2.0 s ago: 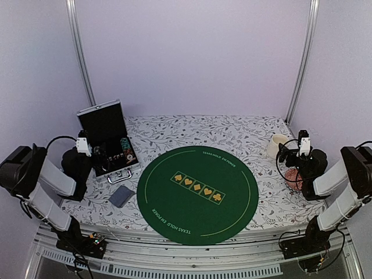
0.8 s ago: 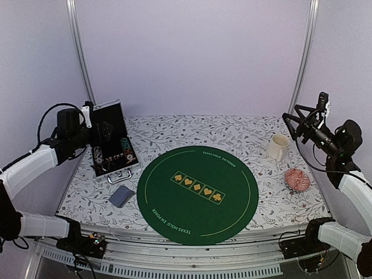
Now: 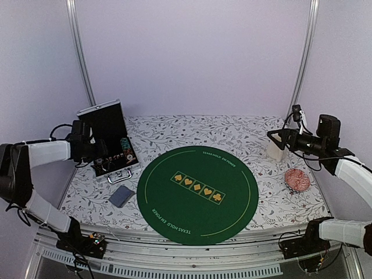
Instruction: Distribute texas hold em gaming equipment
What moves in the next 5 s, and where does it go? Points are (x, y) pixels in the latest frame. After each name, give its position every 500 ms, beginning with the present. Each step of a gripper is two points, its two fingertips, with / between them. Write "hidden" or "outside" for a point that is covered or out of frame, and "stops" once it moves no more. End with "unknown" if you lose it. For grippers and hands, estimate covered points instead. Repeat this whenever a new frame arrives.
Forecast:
aluminium poker chip case: (109, 142) (109, 142) (109, 142) (110, 141) (114, 140) (118, 139) stops
black and red triangular marker: (99, 168) (99, 168) (99, 168) (101, 168) (105, 167) (110, 166) stops
robot's left gripper: (97, 154)/(107, 150) (102, 162)/(109, 159) (103, 164)/(110, 162) (105, 164)/(113, 163) (114, 164)/(121, 162) (117, 163)/(124, 162) (123, 158)/(132, 157) (131, 157)/(138, 156) (136, 156)/(138, 156) (129, 154)/(138, 154) (126, 160)/(138, 160)

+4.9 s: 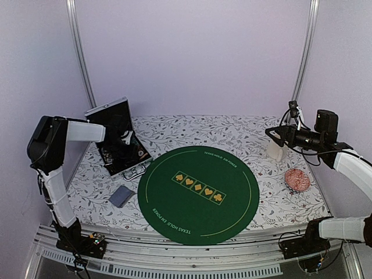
clear round dealer button: hidden hidden hidden hidden (123, 158) hidden (190, 148) (191, 148) (197, 148) hidden hidden
robot's left gripper: (128, 159)/(138, 159) (125, 161)/(137, 162) (126, 162)/(137, 163) (124, 161)/(135, 162) (119, 151)/(131, 152) (167, 135)/(176, 145) (186, 137)/(196, 152) (187, 135)/(197, 151) (186, 134)/(197, 152) (156, 128)/(177, 141) (134, 137)/(156, 145)
robot's right gripper: (266, 131)/(275, 130) (266, 132)/(275, 131) (266, 133)/(275, 131) (266, 132)/(275, 131) (266, 132)/(274, 131) (245, 121)/(250, 118) (201, 137)/(205, 136) (193, 142)/(195, 141) (195, 142)/(196, 142) (223, 140)/(225, 139) (224, 155)/(225, 153)

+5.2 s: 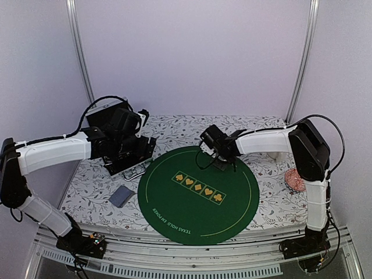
black and red triangular marker: (110, 166) (110, 166) (110, 166) (110, 166) (110, 166) (109, 162) (120, 137) (130, 128) (107, 155) (109, 165) (109, 167)
robot's left gripper: (132, 137)/(154, 145) (129, 137)/(151, 144) (95, 151)/(115, 146) (96, 167)/(107, 160) (104, 169)/(109, 166) (104, 163)/(105, 162) (110, 139)/(112, 139) (126, 125)/(127, 126) (103, 156)/(104, 155) (105, 163)/(106, 162) (102, 165)/(106, 163)
robot's right gripper: (222, 159)/(223, 157) (210, 175)/(222, 157) (209, 148)/(225, 134) (210, 155)/(227, 142) (211, 158)/(228, 145) (211, 159)/(228, 146) (210, 154)/(226, 141) (212, 139)/(226, 123) (212, 142)/(226, 126) (211, 144)/(225, 128) (211, 144)/(225, 129)

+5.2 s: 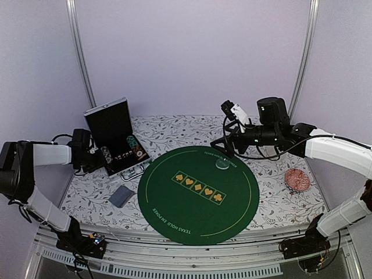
purple small blind button: hidden hidden hidden hidden hidden hidden (189, 133) (196, 139) (198, 140) stops
orange round button: hidden hidden hidden hidden hidden hidden (189, 130) (197, 136) (199, 137) stops
robot's left gripper: (99, 166)/(106, 162) (141, 140)/(149, 142) (147, 148)/(152, 151) (142, 154)/(146, 156) (142, 154)/(143, 155) (149, 126)/(150, 126) (184, 127)/(185, 128) (193, 135)/(193, 135) stops
robot's right gripper: (211, 144)/(225, 129) (212, 144)/(225, 129) (215, 147)/(229, 131) (215, 147)/(229, 131) (215, 147)/(229, 131) (218, 139)/(229, 122) (209, 138)/(211, 127) (206, 139)/(206, 131) (215, 144)/(213, 132) (208, 144)/(206, 133) (204, 144)/(204, 143)

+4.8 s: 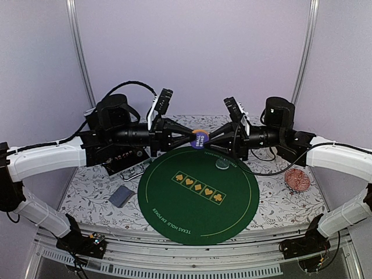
purple small blind button: (199, 140) (200, 142) (201, 145) (202, 145) (203, 150) (204, 154) (205, 161) (208, 172) (208, 181) stops
orange round button: (200, 138) (201, 139) (202, 142) (203, 142) (204, 147) (205, 152) (206, 159) (208, 170) (208, 180) stops
robot's left gripper: (195, 136)/(195, 136) (195, 135)/(195, 141) (192, 134)/(192, 138) (195, 136)/(196, 137) (195, 138)/(195, 139) (197, 145)/(198, 147) (198, 154)/(198, 154) (201, 167)/(201, 167) (191, 168)/(194, 174) (192, 175)/(192, 185) (199, 180)/(198, 182)
robot's right gripper: (205, 145)/(204, 140) (206, 146)/(206, 144) (207, 148)/(207, 147) (207, 149)/(207, 148) (208, 150)/(207, 149) (210, 157)/(210, 156) (210, 162)/(210, 161) (214, 174)/(214, 173) (213, 183)/(213, 181) stops

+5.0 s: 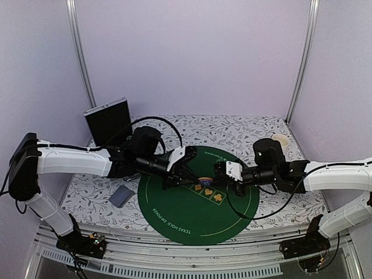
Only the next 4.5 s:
purple small blind button: (205, 183) (205, 188) (205, 194) (206, 196) (209, 199) stops
orange round button: (205, 180) (205, 186) (205, 192) (205, 194) (206, 196) stops
robot's left gripper: (199, 180)/(199, 182) (198, 185)/(198, 185) (199, 193)/(199, 195) (200, 196)/(200, 196) (203, 197)/(203, 197) stops
robot's right gripper: (211, 184)/(211, 182) (210, 188)/(210, 186) (210, 195)/(210, 194) (211, 196)/(211, 195) (214, 198)/(214, 195) stops

